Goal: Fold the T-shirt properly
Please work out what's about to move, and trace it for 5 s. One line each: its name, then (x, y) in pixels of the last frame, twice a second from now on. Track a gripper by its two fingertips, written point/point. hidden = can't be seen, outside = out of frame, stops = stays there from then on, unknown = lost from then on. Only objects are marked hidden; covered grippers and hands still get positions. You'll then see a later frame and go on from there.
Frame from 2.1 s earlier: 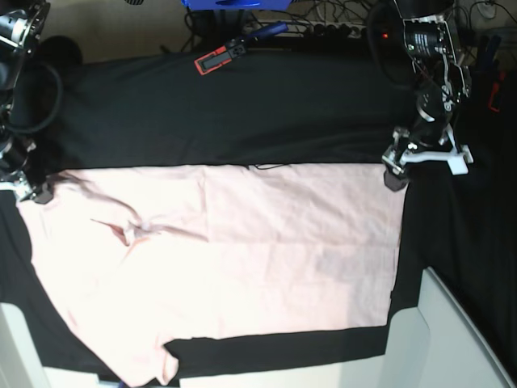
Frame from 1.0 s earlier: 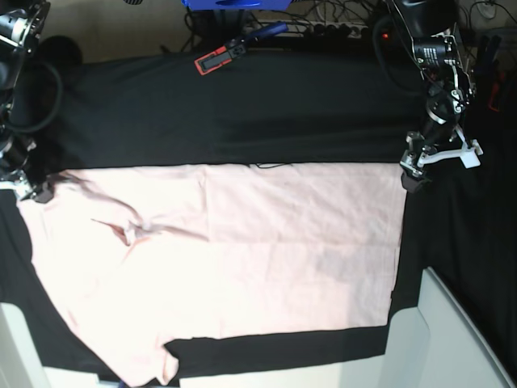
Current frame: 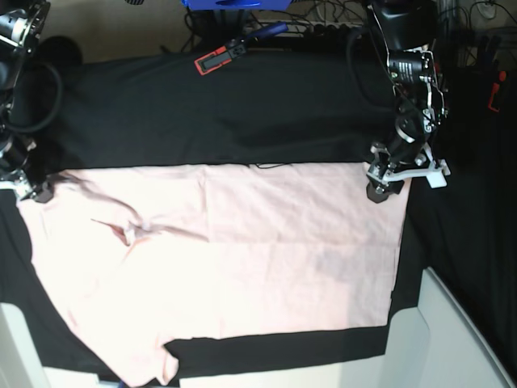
pale pink T-shirt: (208, 257) (208, 257) (208, 257) (208, 257) (208, 257) (209, 254) (211, 246) (213, 227) (218, 206) (220, 195) (221, 192)
robot's left gripper: (374, 175)/(362, 193) (379, 169)/(370, 182) (381, 171)/(372, 184) (389, 173)/(381, 187) (387, 174)/(380, 188) (380, 174)/(380, 175) (388, 155)/(387, 156) (400, 137)/(400, 138) (410, 109)/(409, 110) (412, 96)/(412, 97) (413, 91)/(411, 93)
robot's right gripper: (49, 199)/(41, 181) (49, 199)/(41, 181) (48, 193)/(40, 176) (49, 194)/(41, 176) (52, 195)/(45, 180) (50, 186)/(49, 185) (47, 175)/(47, 174) (43, 147)/(43, 146) (49, 116)/(49, 115) (51, 98)/(51, 97) (55, 96)/(54, 95)

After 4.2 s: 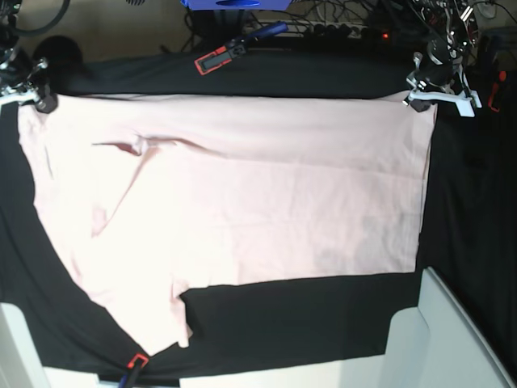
robot's left gripper: (412, 100)/(411, 101) (412, 96)/(411, 97) (419, 87)/(405, 99) (436, 76)/(423, 90) (473, 80)/(461, 96) (417, 149)/(417, 149) (418, 128)/(418, 128) (421, 127)/(420, 127) (422, 128)/(422, 128) (423, 123)/(423, 123) (427, 123)/(427, 123)
robot's right gripper: (51, 107)/(50, 107) (51, 98)/(51, 97) (55, 97)/(55, 96) (40, 111)/(31, 87) (14, 127)/outside (76, 131)/(58, 126) (101, 124)/(93, 121) (111, 126)/(100, 120) (123, 133)/(94, 118) (115, 146)/(95, 128) (110, 141)/(99, 131)

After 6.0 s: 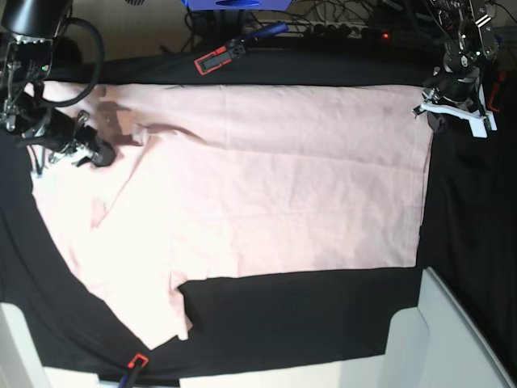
robot's left gripper: (427, 123)/(427, 123) (426, 123)/(426, 123) (426, 123)/(426, 123) (427, 125)/(427, 125) (459, 147)/(459, 147) (465, 144)/(463, 145) (487, 125)/(483, 127) (480, 118)/(476, 119) (482, 117)/(475, 119) (502, 115)/(483, 127) (474, 173)/(454, 184)
robot's right gripper: (111, 160)/(111, 160) (140, 172)/(140, 172) (163, 181)/(162, 181) (160, 196)/(128, 190) (60, 229)/(25, 225) (71, 230)/(39, 228) (81, 227)/(48, 224) (73, 225)/(39, 223) (68, 222)/(55, 221) (64, 223)/(63, 222) (65, 221)/(64, 221)

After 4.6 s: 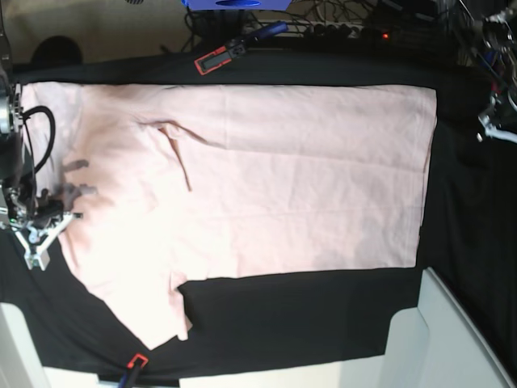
pale pink T-shirt: (221, 188) (221, 188) (221, 188) (221, 188) (221, 188) (221, 188) (223, 187) (222, 183) (220, 179) (218, 173) (219, 168)
robot's left gripper: (504, 125)/(485, 137) (467, 181)/(447, 192) (448, 191)/(431, 205) (433, 195)/(414, 207) (419, 206)/(400, 218) (413, 208)/(406, 213) (426, 207)/(425, 207) (433, 194)/(432, 194) (436, 183)/(435, 183) (439, 182)/(438, 182) (436, 154)/(435, 154)
robot's right gripper: (64, 223)/(64, 222) (65, 221)/(64, 221) (65, 221)/(65, 221) (65, 220)/(64, 220) (65, 220)/(64, 220) (66, 221)/(65, 221) (64, 224)/(64, 224) (51, 232)/(51, 232) (47, 223)/(47, 223) (37, 213)/(37, 213) (40, 182)/(40, 182)

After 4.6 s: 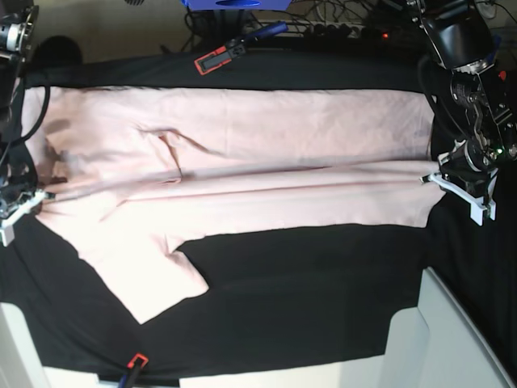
robot's left gripper: (439, 178)/(438, 178) (434, 148)/(433, 148) (423, 133)/(422, 133) (422, 133)/(421, 134) (423, 133)/(422, 133) (423, 132)/(423, 133) (424, 133)/(423, 133) (424, 133)/(423, 133) (449, 157)/(425, 162) (454, 192)/(431, 199) (446, 203)/(424, 206)
robot's right gripper: (37, 208)/(37, 208) (41, 179)/(41, 179) (45, 166)/(42, 165) (52, 182)/(18, 178) (55, 243)/(23, 242) (89, 247)/(52, 243) (114, 237)/(76, 234) (94, 234)/(94, 234) stops

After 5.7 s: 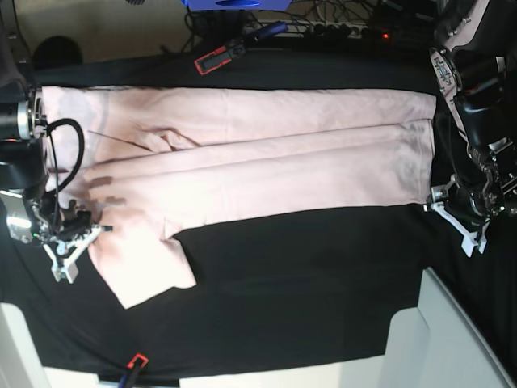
pale pink T-shirt: (220, 164) (220, 164) (220, 164) (220, 164) (221, 165) (223, 167) (224, 169) (222, 170) (224, 167) (229, 172) (231, 176)
robot's left gripper: (447, 197)/(426, 200) (427, 188)/(409, 191) (421, 193)/(421, 193) (429, 186)/(408, 191) (420, 190)/(400, 196) (407, 190)/(405, 190) (432, 200)/(431, 200) (440, 213)/(439, 213) (443, 213)/(441, 213) (430, 242)/(429, 241) (437, 260)/(435, 260)
robot's right gripper: (94, 231)/(93, 231) (94, 231)/(93, 231) (94, 231)/(93, 231) (94, 230)/(94, 230) (95, 230)/(94, 230) (95, 230)/(94, 230) (90, 242)/(90, 242) (66, 249)/(65, 249) (44, 237)/(44, 237) (19, 234)/(18, 234) (12, 244)/(11, 244)

